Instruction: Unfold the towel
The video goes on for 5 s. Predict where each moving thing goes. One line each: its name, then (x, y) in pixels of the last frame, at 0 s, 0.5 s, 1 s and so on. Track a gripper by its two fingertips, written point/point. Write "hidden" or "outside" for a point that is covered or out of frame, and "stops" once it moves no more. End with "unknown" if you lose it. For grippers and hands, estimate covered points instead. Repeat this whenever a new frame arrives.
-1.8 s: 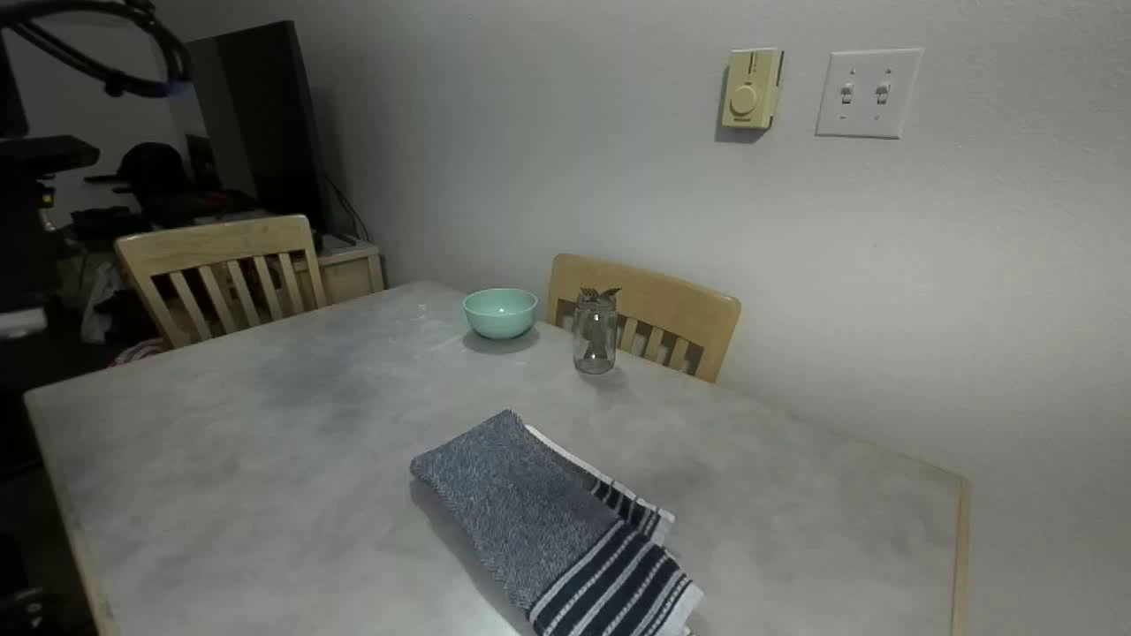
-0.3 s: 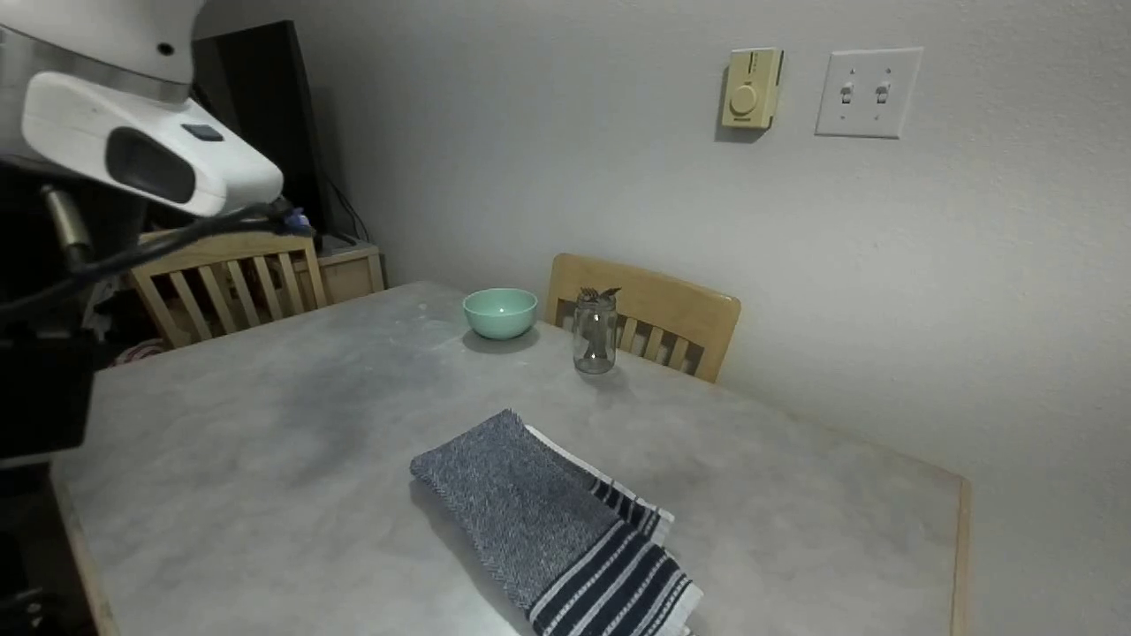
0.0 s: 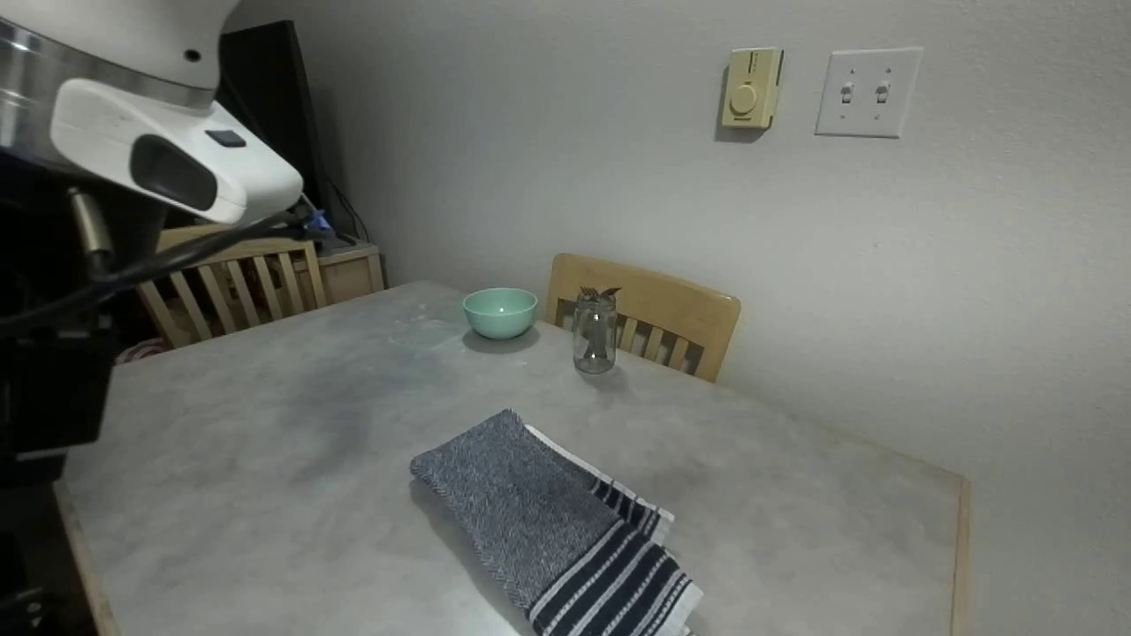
black two-finger gripper: outside outside (194, 634)/(115, 618) (228, 634)/(153, 628) (277, 634)/(203, 634) (419, 634)/(329, 587) (556, 621)/(452, 544) (581, 608)/(485, 535) (578, 599)/(496, 536) (610, 624)/(537, 573) (630, 634)/(561, 587)

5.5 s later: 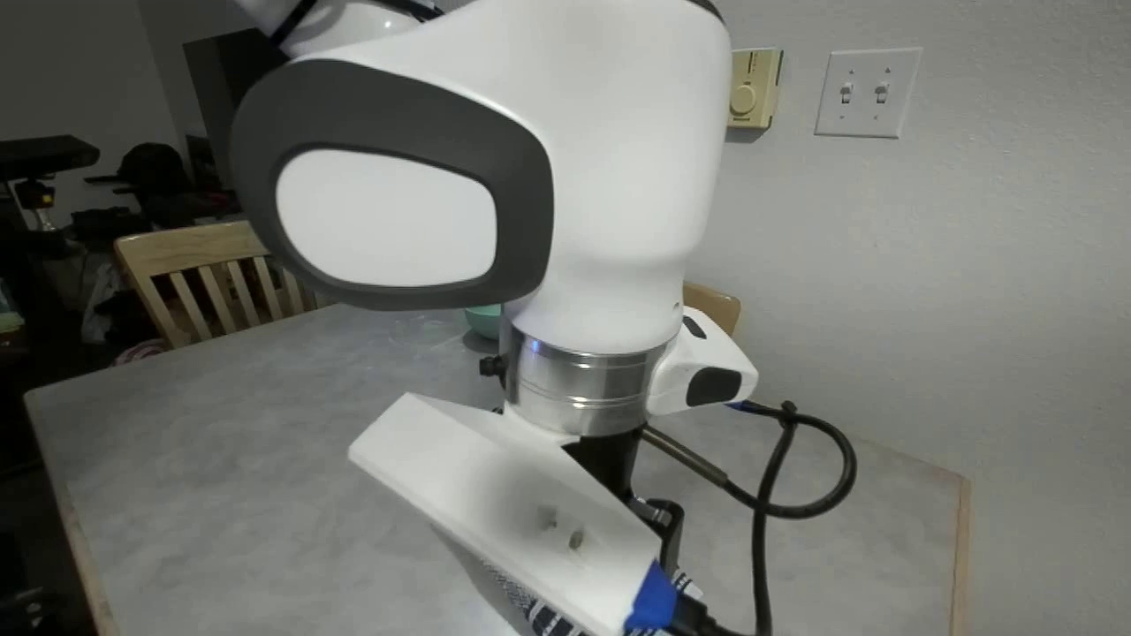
black two-finger gripper: (636, 632)/(569, 583) (656, 634)/(594, 598) (677, 634)/(619, 613) (693, 634)/(640, 622) (693, 634)/(642, 605) (692, 634)/(643, 587) (688, 634)/(636, 573) (682, 634)/(637, 567) (682, 634)/(641, 570) (684, 633)/(652, 576) (684, 627)/(663, 585)

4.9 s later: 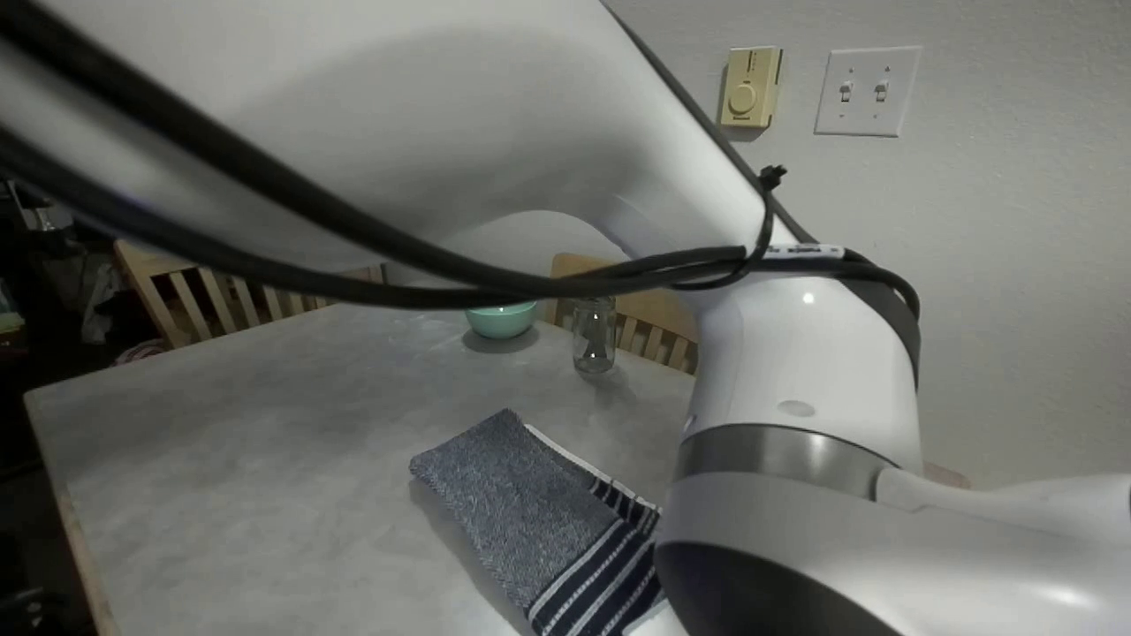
blue striped towel: (551, 526) (551, 526) (551, 526) (551, 526) (551, 523) (548, 514) (543, 502) (538, 490) (528, 484) (518, 477) (510, 476)
black two-finger gripper: (686, 631)/(661, 581) (675, 611)/(662, 587) (667, 595)/(660, 587) (666, 592)/(659, 585) (661, 564)/(654, 557) (622, 507)/(615, 501) (564, 440)/(556, 435) (506, 372)/(497, 368) (466, 358)/(458, 355) (428, 347)/(420, 345) (407, 338)/(399, 336)

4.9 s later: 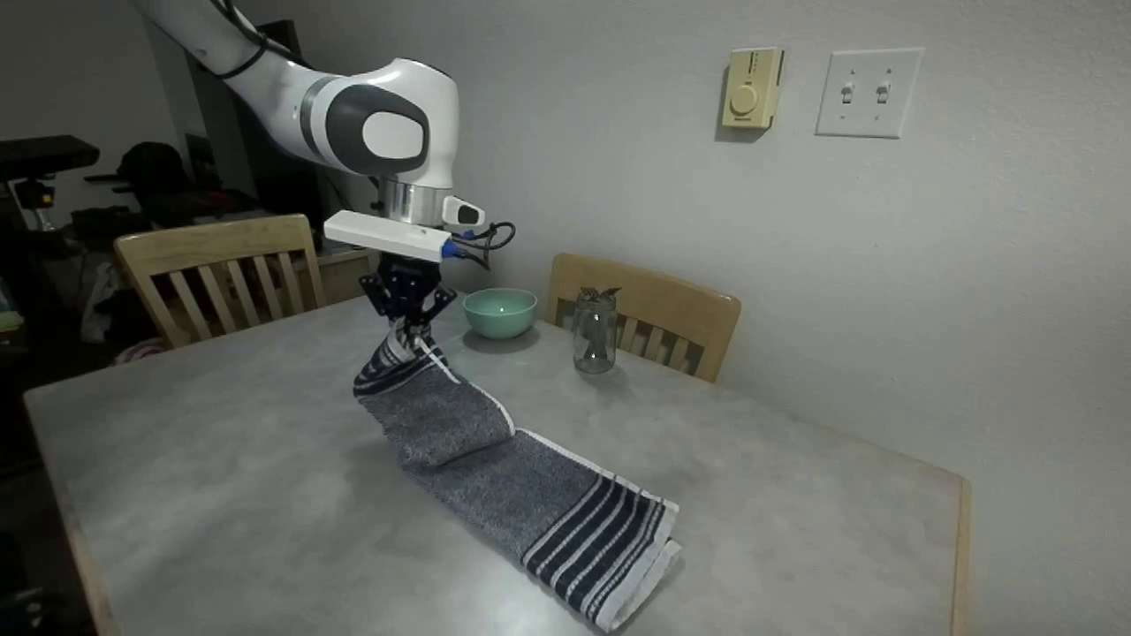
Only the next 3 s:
black two-finger gripper: (413, 343)/(405, 341) (392, 325)/(383, 323) (380, 327)/(371, 325) (376, 332)/(356, 329) (385, 330)/(341, 324) (418, 310)/(356, 304) (438, 299)/(364, 291)

